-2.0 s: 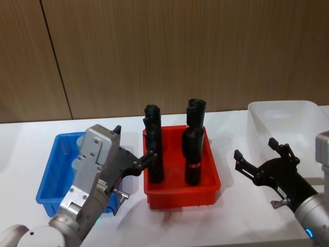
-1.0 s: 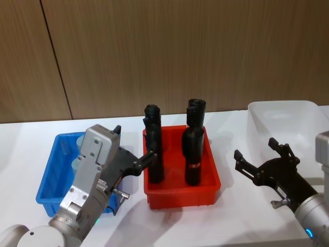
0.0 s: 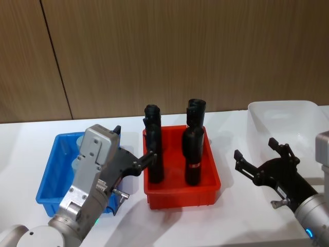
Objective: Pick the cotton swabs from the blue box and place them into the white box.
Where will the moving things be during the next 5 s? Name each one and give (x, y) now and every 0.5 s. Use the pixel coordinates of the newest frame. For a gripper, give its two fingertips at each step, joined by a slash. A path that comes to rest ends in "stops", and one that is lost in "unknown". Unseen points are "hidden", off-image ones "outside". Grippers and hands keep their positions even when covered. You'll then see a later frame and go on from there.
cotton swab jar with blue lid: (84, 173) hidden hidden (84, 173) (84, 173) (84, 173) (84, 173) (84, 173) (85, 173) (89, 171) (90, 160)
robot's left gripper: (118, 132)/(152, 147) (101, 138)/(135, 150) (70, 151)/(104, 156) (55, 161)/(88, 164) (55, 162)/(86, 165) (60, 165)/(90, 167) (67, 167)/(95, 171) (72, 168)/(99, 173) (77, 165)/(103, 170) (82, 163)/(100, 167) (81, 151)/(99, 155)

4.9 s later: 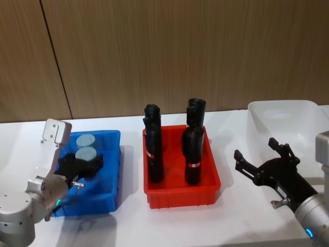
cotton swab jar with blue lid: (88, 164) (98, 148) (117, 134) (153, 121) (182, 108) (203, 97) (206, 94) stops
robot's left gripper: (81, 154)/(99, 158) (88, 136)/(107, 142) (110, 123)/(128, 131) (147, 108)/(164, 118) (188, 91)/(204, 102) (201, 81)/(217, 93) (204, 78)/(220, 90) stops
robot's right gripper: (236, 152)/(269, 140) (236, 152)/(269, 140) (236, 152)/(269, 140) (236, 152)/(269, 140) (236, 152)/(269, 140) (236, 152)/(269, 140) (236, 152)/(269, 140) (229, 148)/(261, 134) (219, 140)/(251, 124) (211, 131)/(242, 114) (204, 125)/(235, 106)

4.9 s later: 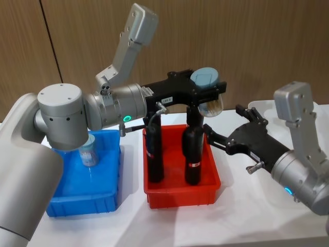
cotton swab jar with blue lid: (207, 92) (207, 92) (207, 92) (206, 92) (205, 92) (205, 90) (205, 89) (214, 94) (236, 100) (258, 105) (280, 112)
robot's right gripper: (205, 126)/(236, 108) (199, 121)/(230, 101) (193, 118)/(223, 97) (191, 114)/(217, 97) (194, 110)/(213, 97) (193, 106)/(213, 93) (193, 106)/(213, 93) (196, 114)/(215, 102) (212, 122)/(231, 111) (245, 119)/(265, 111) (278, 120)/(298, 114)

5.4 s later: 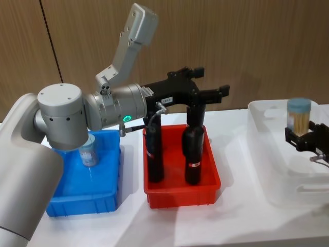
cotton swab jar with blue lid: (298, 118) (286, 144) (281, 154) stops
robot's left gripper: (201, 74)/(225, 92) (201, 74)/(225, 92) (201, 74)/(225, 92) (200, 75)/(224, 93) (180, 90)/(206, 107) (160, 104)/(188, 121) (140, 118)/(170, 135) (121, 129)/(154, 145) (119, 131)/(152, 147) stops
robot's right gripper: (287, 129)/(307, 123) (284, 136)/(313, 128) (283, 136)/(312, 127) (282, 136)/(311, 127) (266, 141)/(296, 131) (248, 148)/(279, 136) (237, 152)/(270, 140) stops

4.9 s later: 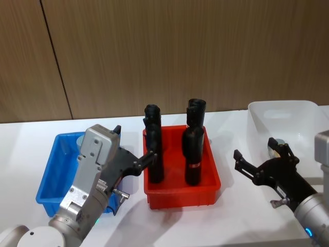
robot's right gripper: (236, 152)/(269, 140) (226, 147)/(257, 134) (207, 141)/(234, 127) (194, 142)/(218, 127) (188, 141)/(210, 127) (188, 141)/(210, 127) (188, 141)/(210, 127) (185, 142)/(206, 127) (179, 143)/(201, 127) (179, 140)/(200, 124) (182, 137)/(203, 123)

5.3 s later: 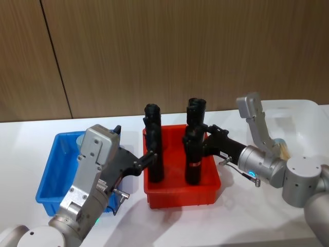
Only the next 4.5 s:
black garbage bag roll: (194, 155) (194, 152) (194, 140) (203, 117) (225, 100) (256, 103) (288, 110) (309, 152) (312, 152) (303, 143)
robot's right gripper: (183, 137)/(201, 125) (185, 137)/(196, 129) (186, 124)/(197, 117) (194, 99)/(208, 91) (216, 80)/(232, 73) (245, 76)/(263, 70) (276, 81)/(295, 77) (309, 92)/outside (318, 97)/outside (321, 99)/outside

